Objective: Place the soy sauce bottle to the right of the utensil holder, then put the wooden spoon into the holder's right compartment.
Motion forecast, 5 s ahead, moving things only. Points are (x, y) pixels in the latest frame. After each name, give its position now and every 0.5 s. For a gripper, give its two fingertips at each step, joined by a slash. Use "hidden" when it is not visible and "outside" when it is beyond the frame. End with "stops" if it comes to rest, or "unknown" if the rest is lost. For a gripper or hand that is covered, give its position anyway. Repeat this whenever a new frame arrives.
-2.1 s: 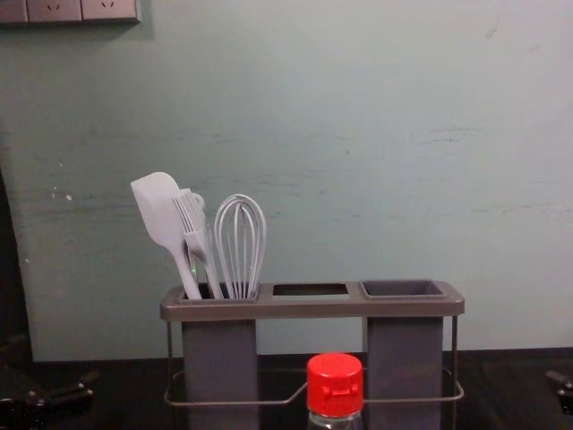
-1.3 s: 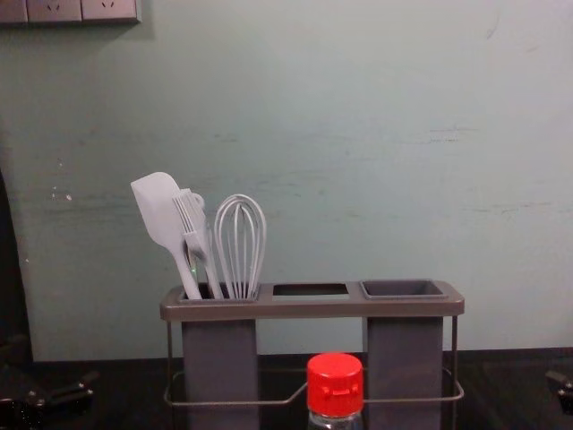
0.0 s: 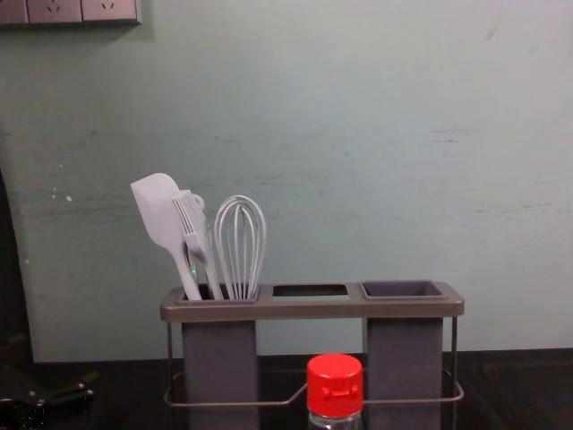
soy sauce bottle with red cap: (335, 412) (335, 412) (335, 412) (335, 412) (335, 412) (335, 412) (335, 412) (335, 412) (335, 412) (337, 410) (345, 398)
robot's right gripper: outside outside outside/(542, 381) outside/(478, 368) (367, 428)/(406, 353) (309, 396)/(356, 336) (282, 408)/(331, 348) (260, 425)/(309, 359) (257, 425)/(307, 359) (264, 412)/(299, 366) (275, 401)/(294, 376)

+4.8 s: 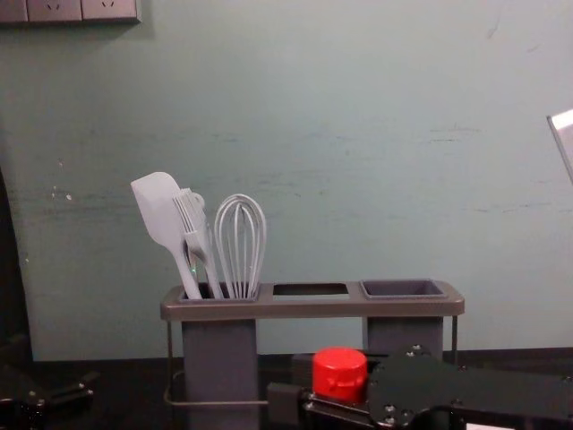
soy sauce bottle with red cap: (339, 408) (353, 384) (429, 363) (537, 354) (556, 358) (566, 359) (549, 358) (533, 358) (528, 361) (526, 364) (524, 364)
robot's right gripper: (274, 402)/(294, 375) (269, 377)/(288, 352) (345, 297)/(363, 276) (525, 293)/(541, 275) outside (539, 278)/(559, 267) (508, 285)/(528, 275) (492, 286)/(511, 277) (485, 296)/(504, 286) (479, 296)/(510, 281) (470, 302)/(521, 276)

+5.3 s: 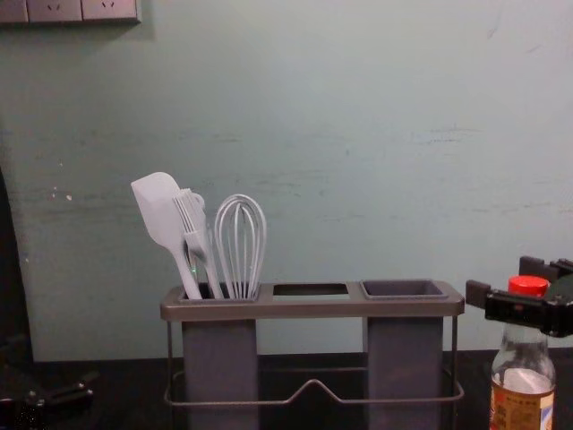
robot's right gripper: (470, 292)/(522, 266) (489, 238)/(543, 212) (493, 192)/(548, 171) (399, 300)/(451, 273) outside/(413, 402) outside outside outside outside outside outside

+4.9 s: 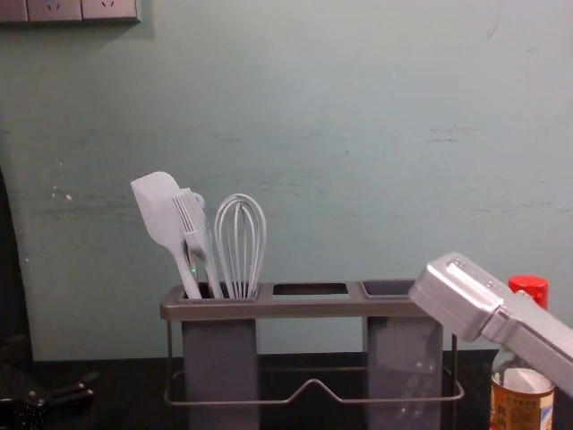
wooden spoon: hidden hidden hidden hidden (388, 364) (415, 225) (394, 141) (383, 141) (375, 168) (376, 198) (382, 224)
robot's right gripper: outside outside outside outside (339, 361)/(386, 307) (349, 148)/(404, 116) (338, 79)/(392, 57) (335, 93)/(386, 74) (327, 128)/(375, 109) (329, 166)/(378, 145) (348, 182)/(398, 164)

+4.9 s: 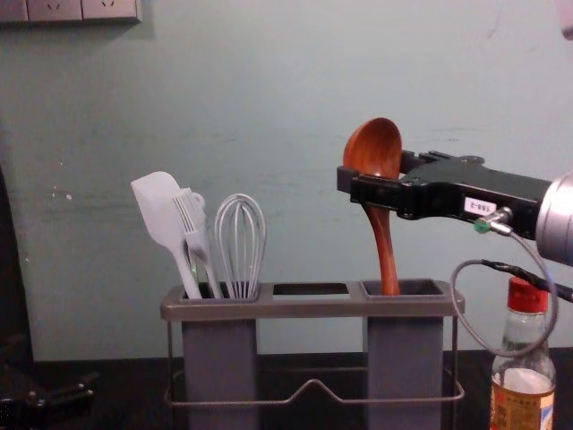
wooden spoon: (380, 218) (391, 251) (393, 267) (387, 274) (380, 282) stops
robot's right gripper: (344, 179)/(394, 161) (362, 214)/(412, 194) (363, 230)/(412, 210) (359, 230)/(416, 207) (359, 230)/(417, 207) (369, 189)/(433, 165) (442, 130)/(520, 105) (568, 131)/outside outside outside (563, 419)/outside

